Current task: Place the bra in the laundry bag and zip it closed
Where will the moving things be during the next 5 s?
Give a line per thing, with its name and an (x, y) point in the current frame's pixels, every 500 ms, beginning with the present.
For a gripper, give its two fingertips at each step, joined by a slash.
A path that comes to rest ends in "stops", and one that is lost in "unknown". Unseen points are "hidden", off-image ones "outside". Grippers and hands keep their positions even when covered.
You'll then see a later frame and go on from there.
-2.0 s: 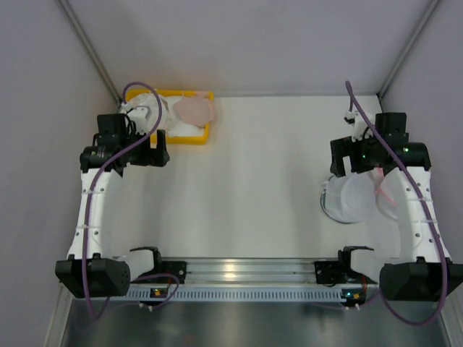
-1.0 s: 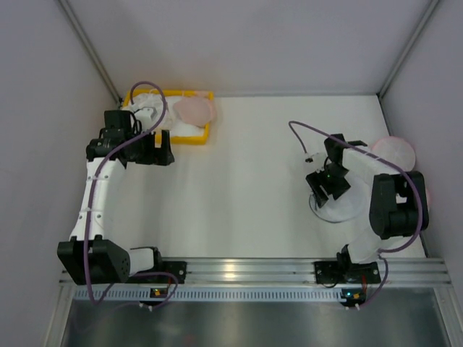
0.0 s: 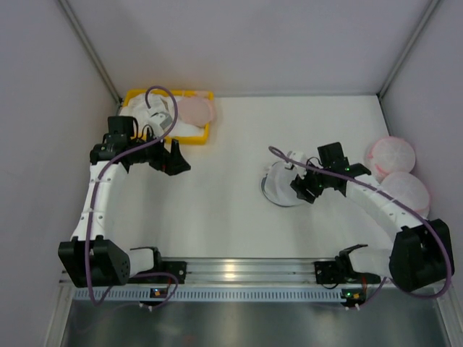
white mesh laundry bag with grey zipper: (289, 184) (286, 184) (274, 184) (255, 189) (281, 182) (300, 183) (302, 184) (302, 179) (292, 175) (286, 175) (285, 175)
robot's left gripper: (174, 158)/(190, 166) (176, 157)/(191, 167) (176, 162)/(191, 173) (187, 167)/(199, 182) (208, 170)/(220, 181) (228, 176)/(241, 178) (257, 196)/(266, 193) (271, 185)/(271, 185) (269, 170)/(269, 170) (250, 181)/(250, 181) (241, 186)/(241, 186)
robot's right gripper: (297, 196)/(303, 183) (285, 201)/(287, 188) (268, 180)/(268, 180) (266, 165)/(266, 165) (290, 170)/(290, 170) (305, 153)/(316, 152) (309, 188)/(321, 178) (311, 183)/(322, 173) (320, 147)/(321, 146) (313, 156)/(320, 153) (296, 161)/(305, 155)

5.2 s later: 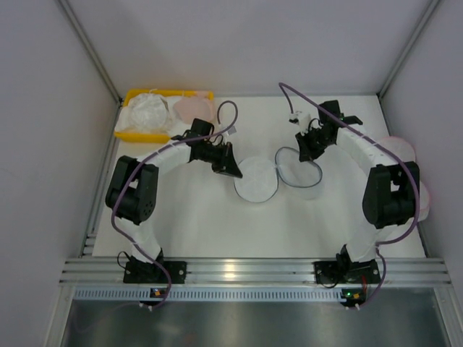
white mesh laundry bag with grey zipper: (284, 176) (285, 164) (289, 158) stops
pink bra: (195, 111) (195, 111) (195, 111) (195, 111) (195, 111) (195, 111) (195, 110) (196, 115) (211, 145) (227, 173) (226, 170)
robot's left gripper: (241, 176)/(242, 176) (238, 156)/(243, 155) (188, 106)/(203, 105) (159, 97)/(178, 100) (195, 113)/(202, 129) (200, 110)/(204, 126) (200, 111)/(200, 111) (191, 88)/(191, 88) (203, 137)/(203, 137) (214, 152)/(214, 152) (210, 149)/(210, 149)
robot's right gripper: (301, 160)/(301, 160) (319, 140)/(319, 140) (308, 140)/(328, 131) (325, 106)/(352, 97) (313, 118)/(338, 109) (311, 123)/(334, 114) (311, 124)/(334, 115) (307, 128)/(329, 119) (297, 146)/(314, 138) (260, 171)/(267, 165) (240, 168)/(245, 164)

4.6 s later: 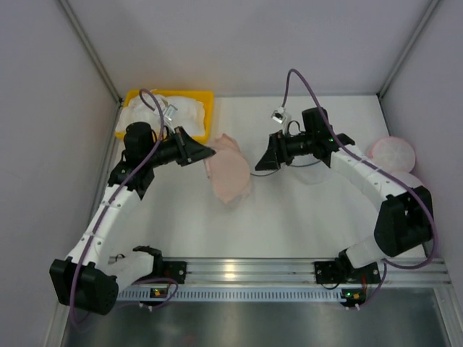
pink bra: (229, 169) (225, 170) (224, 167) (224, 166) (223, 171) (219, 169) (221, 167) (230, 170) (227, 167) (213, 179) (199, 191)
robot's left gripper: (214, 151)/(214, 151) (210, 150)/(210, 150) (208, 150)/(208, 150) (209, 149)/(209, 149) (191, 155)/(202, 151) (185, 152)/(203, 167) (212, 162)/(223, 185) (218, 165)/(218, 165) (224, 163)/(224, 163) (188, 179)/(188, 179) (170, 176)/(170, 176)
robot's right gripper: (255, 168)/(262, 163) (238, 169)/(242, 165) (254, 158)/(261, 155) (237, 169)/(240, 166) (234, 165)/(234, 165) (227, 156)/(227, 156) (225, 150)/(225, 150) (223, 150)/(223, 150) (240, 129)/(243, 133) (246, 148)/(254, 147) (241, 166)/(250, 165)

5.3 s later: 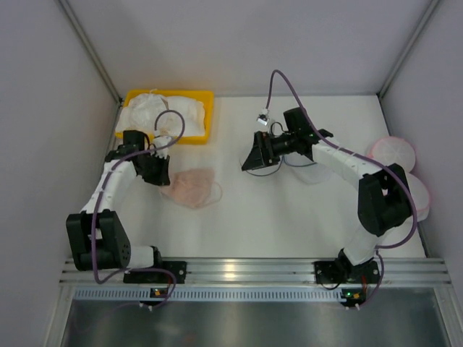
pink bra: (191, 188) (204, 189) (205, 191) (203, 192) (202, 193) (202, 193) (204, 195) (207, 195) (209, 194) (207, 191) (197, 172)
robot's left gripper: (168, 183)/(170, 183) (191, 183)/(203, 190) (194, 177)/(207, 184) (197, 188)/(201, 188) (196, 193)/(197, 193) (197, 193)/(198, 193) (195, 192)/(203, 190) (175, 160)/(189, 166) (204, 182)/(210, 189) (211, 190)/(211, 190) (195, 168)/(196, 168)
robot's right gripper: (242, 169)/(251, 168) (242, 171)/(252, 171) (234, 175)/(246, 178) (221, 184)/(237, 188) (213, 180)/(228, 184) (200, 183)/(213, 186) (211, 189)/(211, 189) (214, 185)/(214, 185) (215, 186)/(215, 186) (216, 187)/(218, 181) (280, 130)/(297, 122)

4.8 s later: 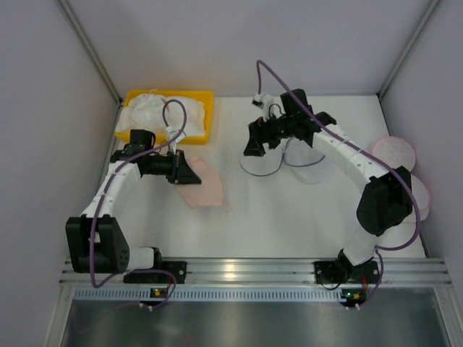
white mesh laundry bag with grey zipper: (289, 158) (289, 158) (288, 159) (238, 182) (227, 191) (223, 193) (222, 185) (230, 181) stops
pink bra: (201, 184) (189, 147) (187, 151) (211, 180) (231, 192) (233, 187) (229, 180) (229, 174) (230, 181) (233, 181) (235, 181)
robot's left gripper: (201, 181)/(201, 181) (183, 143)/(184, 143) (182, 147)/(183, 147) (204, 177)/(204, 177) (230, 193)/(230, 192) (233, 188)/(233, 187) (224, 173)/(224, 172) (228, 185)/(231, 183) (214, 165)/(236, 162) (164, 169)/(178, 164) (174, 181)/(185, 176)
robot's right gripper: (245, 153)/(257, 142) (312, 136)/(329, 129) (310, 146)/(310, 146) (259, 162)/(259, 162) (242, 169)/(242, 169) (241, 176)/(241, 176) (231, 183)/(231, 183) (232, 173)/(232, 173) (244, 181)/(244, 181) (249, 183)/(249, 183) (251, 184)/(251, 184)

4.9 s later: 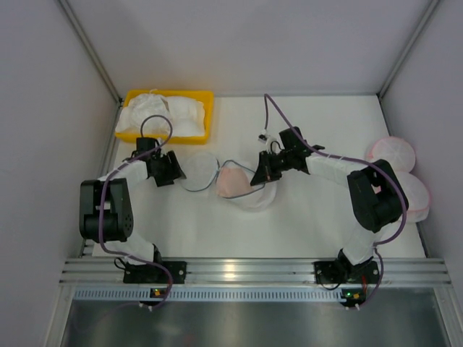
white mesh laundry bag with grey zipper: (233, 182) (234, 182) (232, 178) (229, 168) (229, 167) (228, 166) (226, 164) (224, 167) (232, 179) (234, 185) (234, 188)
pink bra: (235, 181) (236, 181) (236, 179) (234, 174) (234, 176) (231, 176) (229, 176) (224, 175) (225, 173) hidden hidden
robot's left gripper: (173, 182)/(185, 177) (184, 170)/(184, 170) (173, 145)/(173, 145) (192, 139)/(192, 139) (195, 132)/(195, 132) (200, 134)/(200, 134) (197, 127)/(197, 127) (196, 132)/(196, 132) (235, 163)/(235, 163) (227, 207)/(227, 207) (228, 210)/(228, 210)
robot's right gripper: (251, 184)/(251, 184) (253, 184)/(253, 184) (257, 178)/(258, 178) (257, 169)/(259, 169) (241, 143)/(241, 143) (222, 178)/(222, 178) (224, 181)/(224, 181) (224, 155)/(226, 154) (283, 141)/(289, 141) (271, 130)/(282, 128) (233, 150)/(240, 146)

